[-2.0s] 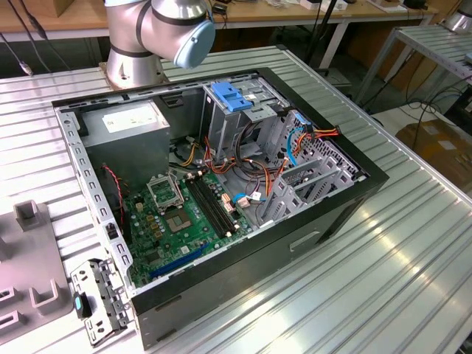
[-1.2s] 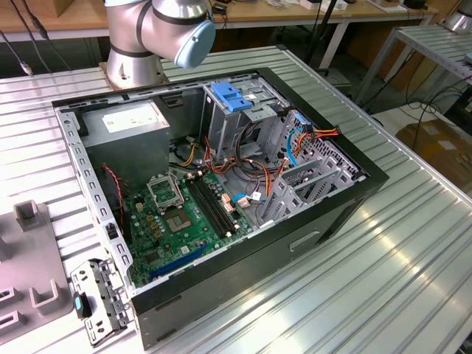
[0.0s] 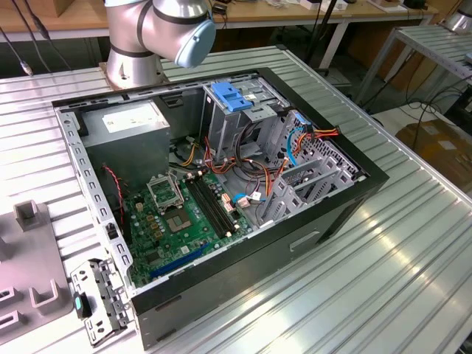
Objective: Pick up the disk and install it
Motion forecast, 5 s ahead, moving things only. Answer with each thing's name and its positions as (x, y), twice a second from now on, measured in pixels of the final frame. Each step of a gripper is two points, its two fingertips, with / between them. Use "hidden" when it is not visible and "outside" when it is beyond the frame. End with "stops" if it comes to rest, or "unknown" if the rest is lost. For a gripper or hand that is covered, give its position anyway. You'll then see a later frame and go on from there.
hard disk in blue caddy: hidden hidden (2, 125) (4, 125) (5, 122) (8, 111) (11, 98) (14, 86) (17, 80) stops

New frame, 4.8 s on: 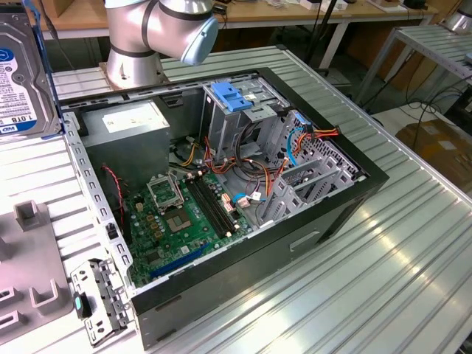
hard disk in blue caddy: (18, 79) (19, 78) (21, 77) (27, 75) (35, 74) (45, 73) (54, 71) (64, 70) (74, 69) (84, 67) (94, 66)
gripper: outside outside outside outside outside outside (3, 42)/(7, 57) (18, 41)/(22, 56) (33, 39)/(38, 54) (46, 38)/(51, 53) (60, 37)/(66, 52)

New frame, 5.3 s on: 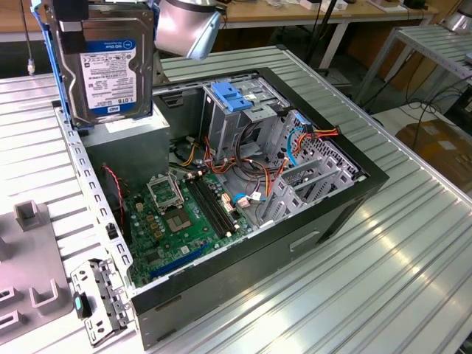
hard disk in blue caddy: (104, 65) (113, 64) (122, 63) (130, 62) (141, 61) (152, 60) (157, 60) (160, 60) stops
gripper: (67, 37)/(73, 51) (78, 36)/(84, 50) (89, 35)/(96, 49) (100, 35)/(107, 48) (112, 34)/(119, 47) (122, 33)/(129, 46) (130, 34)/(137, 47) (131, 34)/(139, 47) stops

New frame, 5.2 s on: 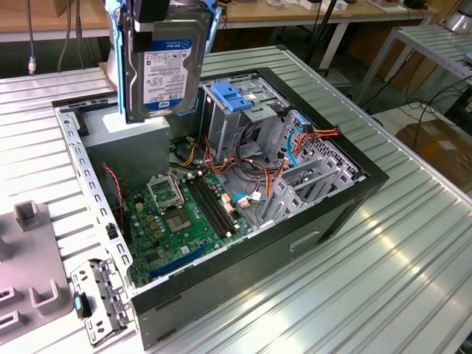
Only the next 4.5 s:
hard disk in blue caddy: (162, 63) (163, 64) (165, 66) (167, 68) (168, 69) (169, 71) (172, 73) (175, 74) (178, 77) (183, 82)
gripper: (133, 37)/(141, 50) (134, 38)/(143, 51) (136, 40)/(144, 53) (137, 42)/(146, 55) (139, 44)/(147, 57) (140, 46)/(149, 60) (142, 48)/(150, 62) (146, 49)/(155, 62) (150, 51)/(159, 65) (154, 56)/(163, 71)

